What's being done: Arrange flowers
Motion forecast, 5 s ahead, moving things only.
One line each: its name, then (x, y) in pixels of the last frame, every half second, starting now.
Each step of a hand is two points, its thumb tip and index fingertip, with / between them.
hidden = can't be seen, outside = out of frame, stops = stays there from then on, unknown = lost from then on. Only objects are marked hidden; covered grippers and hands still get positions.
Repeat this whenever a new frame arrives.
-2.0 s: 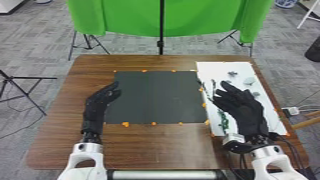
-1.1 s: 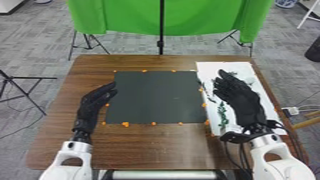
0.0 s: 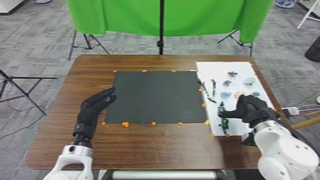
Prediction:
leafy green sprig: (223, 118) (223, 118) (224, 118) (201, 108) (162, 107) (132, 110) stops
left robot hand: (109, 99)/(114, 88) (110, 100)/(115, 89) (111, 100)/(116, 89) (91, 101)/(97, 91) (82, 99)/(87, 89) (83, 98)/(87, 87) (86, 97)/(91, 86) (89, 96)/(94, 85) (88, 97)/(92, 86) stops
right robot hand: (219, 114)/(239, 98) (217, 120)/(234, 103) (222, 119)/(226, 107) (200, 104)/(206, 94) (162, 102)/(166, 92) (131, 106)/(135, 95) (128, 106)/(135, 94) (125, 106)/(135, 93) (198, 76)/(215, 61) (247, 100)/(267, 87) (263, 117)/(274, 104)

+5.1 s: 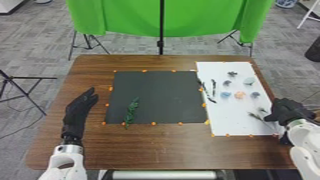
branched sprig with yellow-green buds: (266, 120) (248, 97) (180, 96) (154, 107) (151, 108) stops
long dark green stem: (206, 91) (206, 91) hidden (206, 91) (206, 91) (206, 91) (206, 91) (206, 91) hidden hidden (186, 103)
right robot hand: (265, 119)/(274, 107) (249, 94)/(260, 84) (178, 96)/(185, 85) (155, 105)/(161, 94) (146, 103)/(156, 93) (163, 94)/(177, 84) (196, 81)/(212, 69) (199, 85)/(215, 74) (200, 89)/(207, 80) (194, 91)/(199, 84) (186, 94)/(191, 87)

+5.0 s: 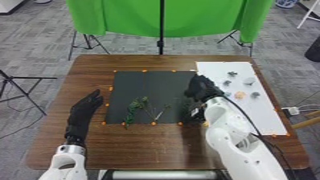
long dark green stem: (186, 103) (178, 105) (178, 106) (178, 108) (178, 110) (178, 110) (178, 110) (178, 110) (178, 110) (178, 110) hidden
left robot hand: (94, 100)/(99, 90) (94, 100)/(99, 90) (94, 100)/(99, 90) (94, 100)/(99, 90) (94, 100)/(99, 90) (95, 100)/(100, 90) (95, 100)/(100, 90) (95, 100)/(100, 89) (86, 99)/(91, 88) (58, 97)/(60, 85) (63, 100)/(65, 89)
right robot hand: (186, 94)/(191, 87) (178, 109)/(184, 100) (178, 115)/(184, 103) (180, 118)/(184, 105) (181, 120)/(185, 107) (195, 110)/(200, 97) (212, 97)/(219, 85) (220, 96)/(227, 86) (220, 93)/(223, 86) (173, 76)/(175, 68) (122, 85)/(120, 77)

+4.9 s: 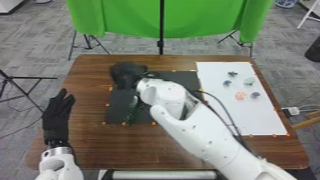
left robot hand: (62, 100)/(65, 89) (65, 99)/(68, 88) (68, 98)/(71, 87) (71, 96)/(74, 85) (72, 97)/(75, 86) stops
right robot hand: (115, 87)/(113, 78) (148, 79)/(149, 69) (180, 71)/(186, 60) (213, 63)/(222, 51) (228, 90)/(237, 78) (240, 97)/(244, 89) (237, 94)/(244, 85) (232, 89)/(242, 80) (227, 84)/(240, 74) (239, 93)/(250, 82) (238, 99)/(250, 89)

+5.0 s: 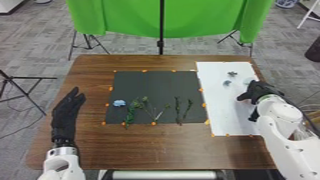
peach pink flower: (243, 98) hidden (187, 67) (150, 77) (134, 90) (135, 92) stops
right robot hand: (238, 99)/(250, 89) (237, 100)/(241, 93) (192, 70)/(195, 65) (146, 76)/(148, 70) (129, 89)/(130, 82) (141, 90)/(141, 80) (183, 88)/(189, 78) (226, 86)/(236, 76) (251, 88)/(263, 79) (251, 96)/(258, 89) (222, 91)/(227, 85)

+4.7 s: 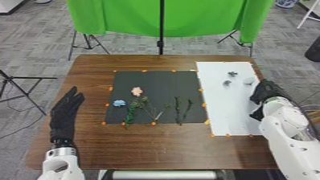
grey-blue flower: hidden hidden (175, 82) hidden hidden (146, 103) stops
small purple-blue flower: (227, 83) hidden hidden (227, 83) (227, 83) (227, 83) hidden (227, 83) (225, 83) (213, 85) (188, 94)
right robot hand: (251, 99)/(257, 93) (202, 85)/(207, 80) (155, 86)/(158, 81) (131, 101)/(132, 94) (138, 102)/(138, 94) (148, 94)/(149, 84) (189, 56)/(197, 46) (223, 76)/(229, 67) (224, 85)/(229, 77) (215, 87)/(218, 80) (193, 92)/(194, 84)

